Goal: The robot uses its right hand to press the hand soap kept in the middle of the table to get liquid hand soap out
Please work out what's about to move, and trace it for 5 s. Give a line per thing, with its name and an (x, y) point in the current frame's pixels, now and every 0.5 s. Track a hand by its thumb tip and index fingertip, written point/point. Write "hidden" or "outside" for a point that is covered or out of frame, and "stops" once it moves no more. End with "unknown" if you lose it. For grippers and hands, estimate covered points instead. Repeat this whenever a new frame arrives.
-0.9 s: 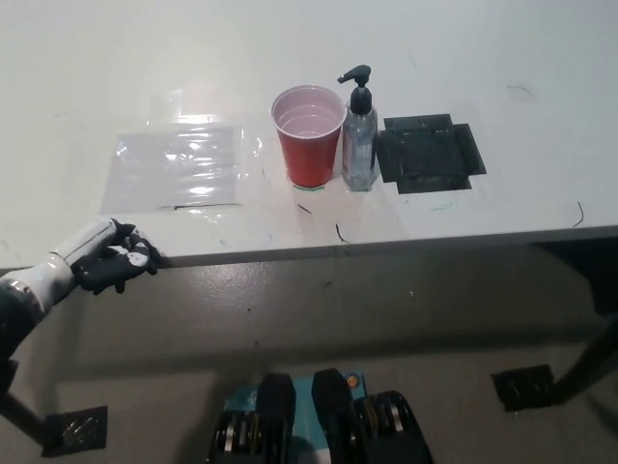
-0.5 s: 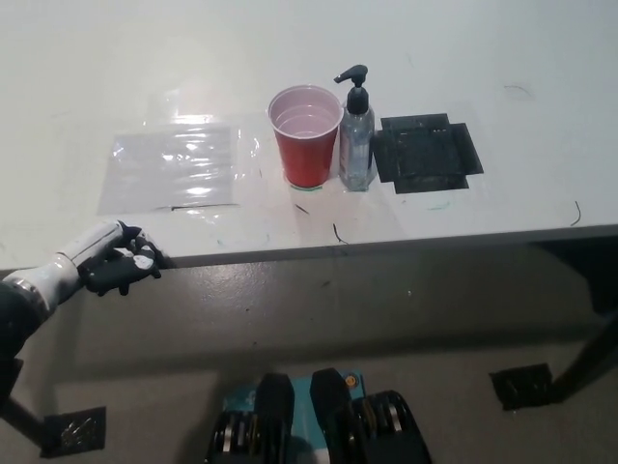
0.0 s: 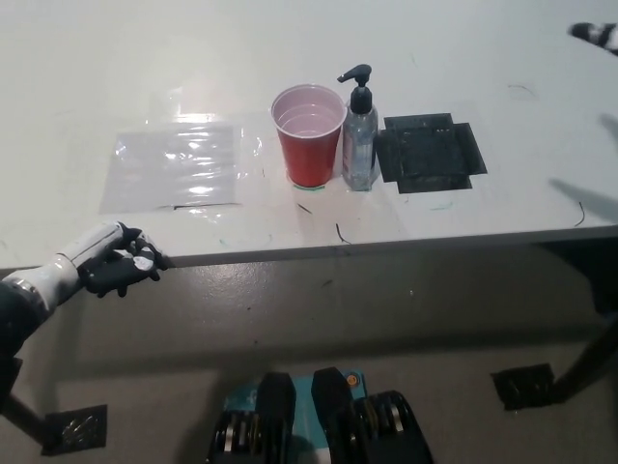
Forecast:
left robot hand: (153, 257)/(165, 267) (153, 258)/(166, 270) (154, 255)/(168, 269) (155, 248)/(167, 264) (152, 235)/(165, 260) (153, 223)/(167, 255) (154, 219)/(169, 253) (153, 218)/(168, 252) (154, 204)/(167, 240) (153, 196)/(164, 233) (152, 191)/(163, 229)
right robot hand: (570, 30)/(604, 0) (468, 24)/(486, 0) (373, 40)/(377, 0) (317, 89)/(311, 0) (329, 135)/(322, 20) (340, 154)/(319, 46) (354, 160)/(308, 62) (376, 154)/(317, 66) (359, 158)/(305, 67) (343, 168)/(296, 73) (370, 161)/(319, 71)

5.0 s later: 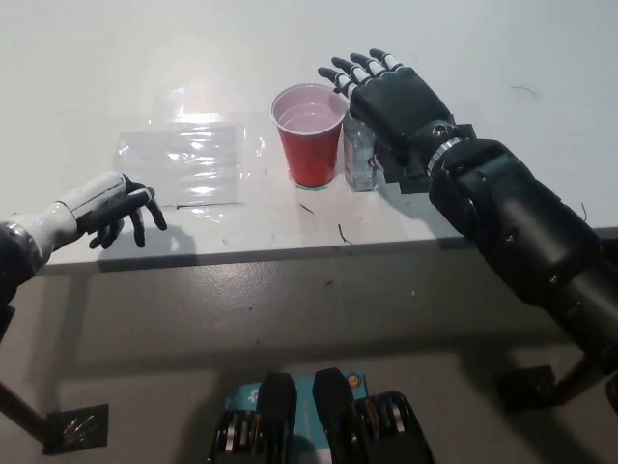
left robot hand: (152, 191)/(163, 229) (151, 190)/(162, 228) (148, 184)/(160, 222) (146, 180)/(157, 217) (144, 178)/(156, 215) (142, 199)/(154, 236) (141, 223)/(151, 259) (136, 232)/(146, 268) (127, 245)/(140, 280) stops
right robot hand: (370, 161)/(319, 71) (372, 159)/(322, 68) (368, 159)/(321, 67) (364, 160)/(319, 67) (363, 161)/(319, 67) (376, 155)/(329, 58) (389, 125)/(343, 30) (417, 94)/(385, 0) (491, 125)/(482, 2) (547, 215)/(571, 85) (560, 283)/(610, 175)

